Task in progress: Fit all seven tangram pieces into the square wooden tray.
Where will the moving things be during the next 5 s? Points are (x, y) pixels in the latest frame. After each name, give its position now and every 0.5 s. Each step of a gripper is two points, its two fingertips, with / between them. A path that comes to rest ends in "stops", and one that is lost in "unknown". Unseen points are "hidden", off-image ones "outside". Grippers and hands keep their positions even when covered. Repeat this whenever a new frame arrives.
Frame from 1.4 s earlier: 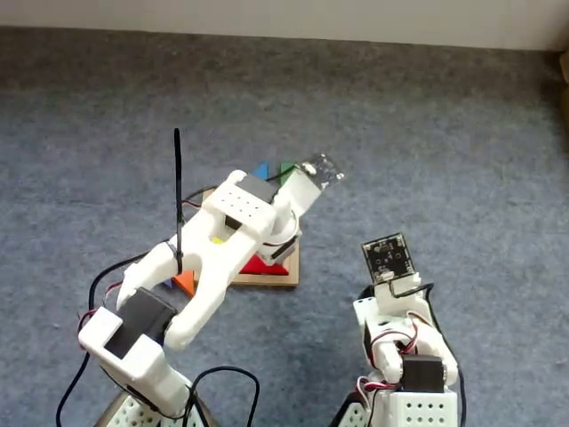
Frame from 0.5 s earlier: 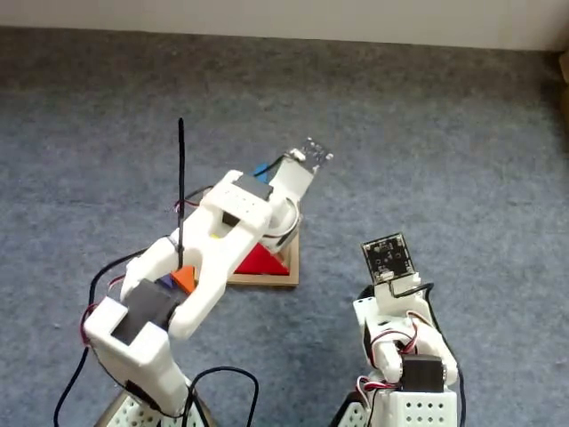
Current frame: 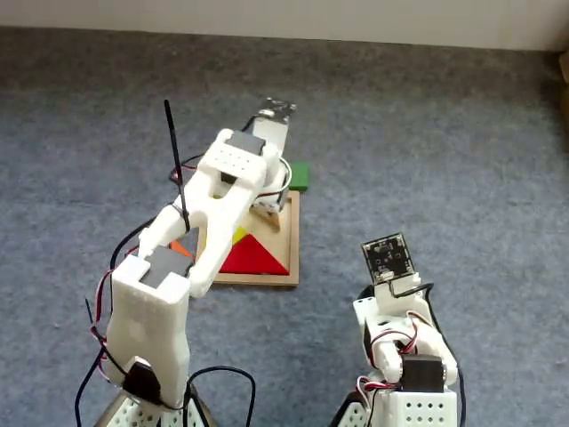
small tan triangle: (266, 215) (265, 215) (264, 215) (269, 218) (276, 230) (280, 244) (281, 246) (281, 248) (281, 250) stops
left gripper: (258, 209)/(275, 213) (250, 204)/(264, 209) (242, 199)/(252, 205) (246, 208)/(254, 214) (265, 225)/(272, 230) (282, 233)/(289, 238) (279, 229)/(286, 234) (278, 217)/(291, 222) (279, 198)/(301, 205) (279, 180)/(310, 187) (278, 174)/(314, 181)

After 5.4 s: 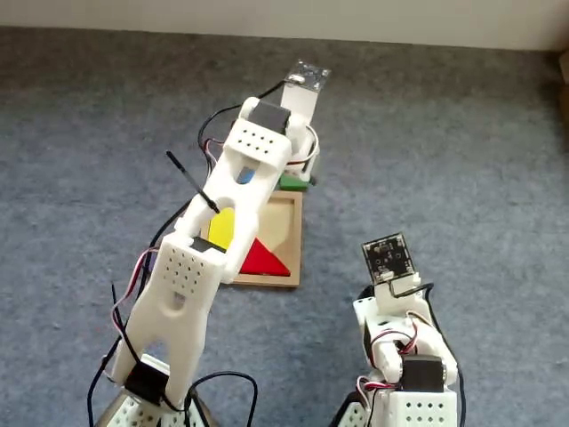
green square: (294, 176) (294, 176) (294, 177) (294, 177) (295, 177) (295, 178) (290, 183) (282, 193) (274, 202) (272, 208) (273, 214)
left gripper: (277, 176)/(314, 182) (267, 175)/(298, 181) (272, 181)/(299, 186) (273, 176)/(302, 180) (275, 174)/(307, 178) (277, 176)/(311, 180) (274, 180)/(307, 187) (268, 186)/(298, 197) (262, 192)/(289, 208) (255, 191)/(276, 204) (249, 189)/(263, 197)

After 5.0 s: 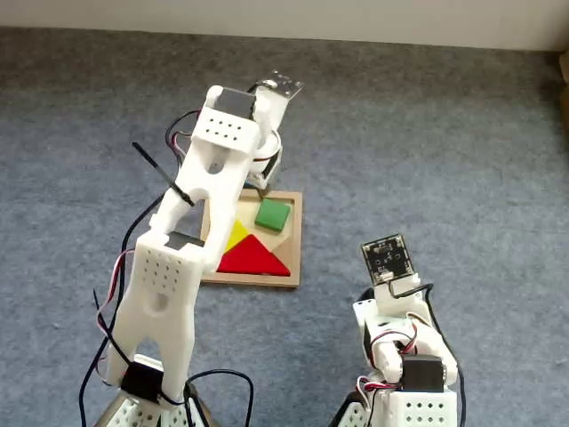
small tan triangle: (282, 253) (282, 253) (282, 253) (283, 253) (283, 253) (284, 254) (284, 254) (283, 254) (283, 258) (282, 262) (281, 265)
green square: (273, 214) (272, 215) (271, 216) (272, 218) (273, 221) (274, 223) (273, 222) (274, 227) (272, 233) (271, 238) (270, 243)
left gripper: (249, 189)/(263, 197) (258, 194)/(269, 200) (266, 200)/(274, 205) (266, 208)/(273, 213) (267, 217)/(273, 222) (268, 218)/(275, 224) (275, 201)/(283, 206) (276, 211)/(285, 217) (267, 201)/(285, 210) (258, 191)/(285, 203) (248, 180)/(282, 195)

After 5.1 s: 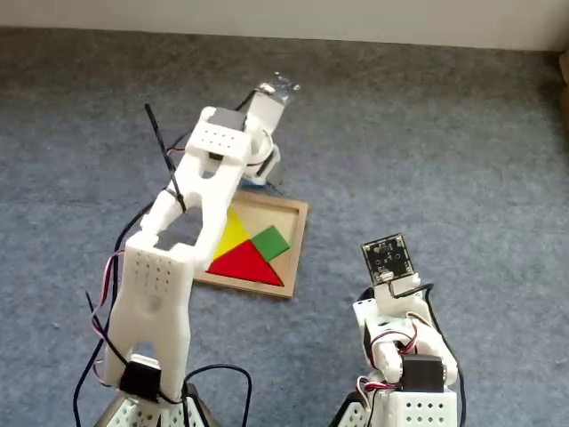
left gripper: (244, 178)/(280, 193) (237, 175)/(271, 188) (236, 180)/(263, 192) (237, 179)/(265, 191) (239, 179)/(267, 191) (241, 175)/(273, 187) (243, 178)/(272, 189) (245, 180)/(268, 189) (241, 174)/(261, 183) (236, 164)/(257, 174) (229, 176)/(247, 188)

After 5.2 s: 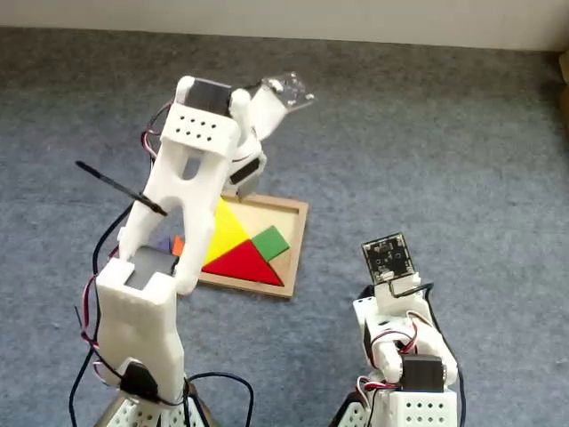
left gripper: (226, 186)/(242, 200) (233, 206)/(245, 220) (238, 199)/(251, 213) (243, 192)/(258, 206) (247, 209)/(256, 219) (253, 215)/(259, 222) (263, 216)/(270, 224) (268, 226)/(276, 234) (236, 199)/(244, 206) (160, 242)/(171, 251) (150, 265)/(169, 275)

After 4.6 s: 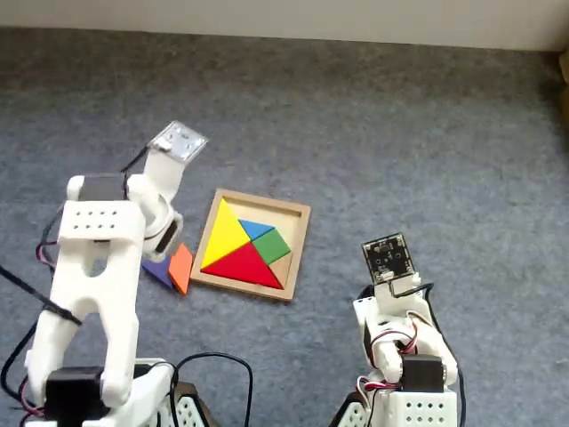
orange parallelogram: (180, 269) (182, 266) (181, 264) (177, 263) (174, 262) (173, 263) (174, 264) (175, 267) (177, 269) (182, 255) (199, 238)
purple triangle: (161, 264) hidden hidden hidden (150, 264) (149, 264) hidden hidden hidden hidden hidden
left gripper: (145, 251)/(156, 260) (151, 268)/(173, 279) (154, 274)/(181, 286) (151, 264)/(179, 275) (148, 259)/(177, 269) (148, 271)/(176, 281) (148, 277)/(174, 288) (149, 279)/(179, 290) (157, 275)/(182, 285) (162, 265)/(183, 275) (180, 253)/(202, 260)

